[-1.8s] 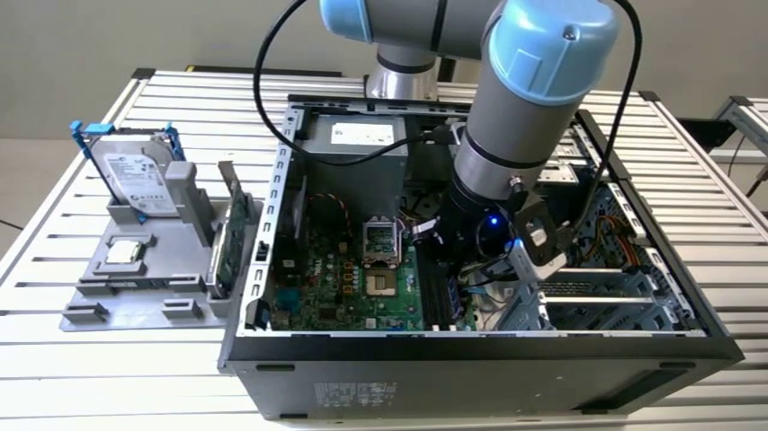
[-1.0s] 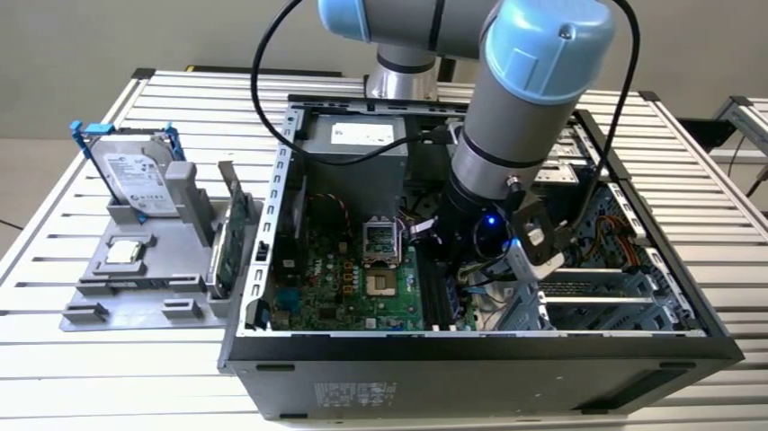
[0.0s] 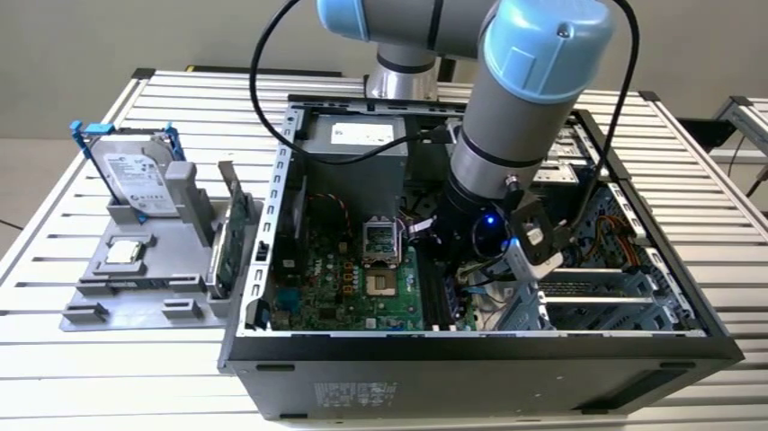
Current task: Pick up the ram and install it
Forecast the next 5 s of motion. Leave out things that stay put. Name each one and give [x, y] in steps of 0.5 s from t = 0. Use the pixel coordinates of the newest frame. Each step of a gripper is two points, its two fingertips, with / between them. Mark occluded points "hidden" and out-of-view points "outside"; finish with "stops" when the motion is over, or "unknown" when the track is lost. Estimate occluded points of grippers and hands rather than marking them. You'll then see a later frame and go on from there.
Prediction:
gripper: [448, 271]/[448, 271] [447, 271]/[447, 271] [447, 271]/[447, 271] [446, 272]/[446, 272] [446, 273]/[446, 273] [446, 274]/[446, 274] [446, 274]/[446, 274] [480, 268]/[415, 270] [480, 268]/[415, 270] [482, 265]/[416, 266] [484, 260]/[417, 261]

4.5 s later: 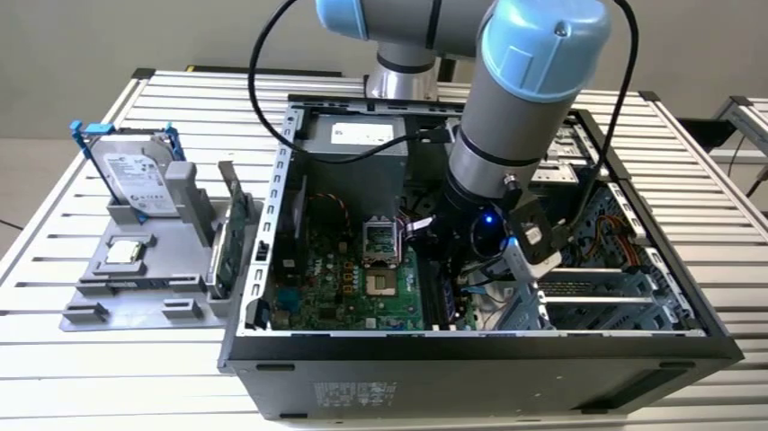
gripper: [482, 265]/[416, 266] [484, 260]/[417, 261] [486, 256]/[418, 257] [488, 252]/[419, 253] [490, 247]/[420, 248] [453, 253]/[453, 253] stops

